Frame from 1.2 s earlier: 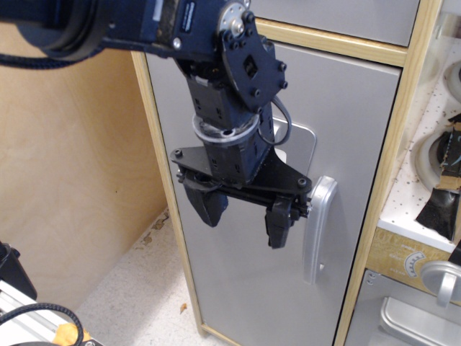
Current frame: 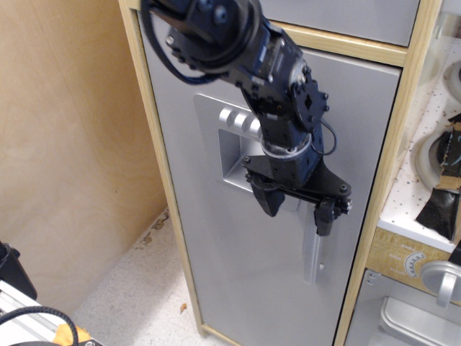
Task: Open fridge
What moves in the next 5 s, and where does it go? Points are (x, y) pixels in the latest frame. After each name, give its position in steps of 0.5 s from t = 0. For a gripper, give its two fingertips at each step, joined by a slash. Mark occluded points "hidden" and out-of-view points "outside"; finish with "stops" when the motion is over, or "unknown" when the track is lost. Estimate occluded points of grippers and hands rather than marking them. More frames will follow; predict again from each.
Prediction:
grey fridge door: (268, 193) (268, 193) (264, 197) (255, 206) (249, 210) (249, 210) (249, 210) (248, 211) (240, 216) (218, 223) (196, 229)
black robot gripper: (273, 216)/(323, 235) (288, 215)/(330, 230) (290, 223)/(322, 236) (266, 253)/(290, 265) (271, 290)/(301, 305) (345, 294)/(381, 315) (418, 298)/(460, 324) (391, 243)/(438, 272) (334, 216)/(396, 247) (290, 218)/(349, 246) (246, 212)/(303, 238)

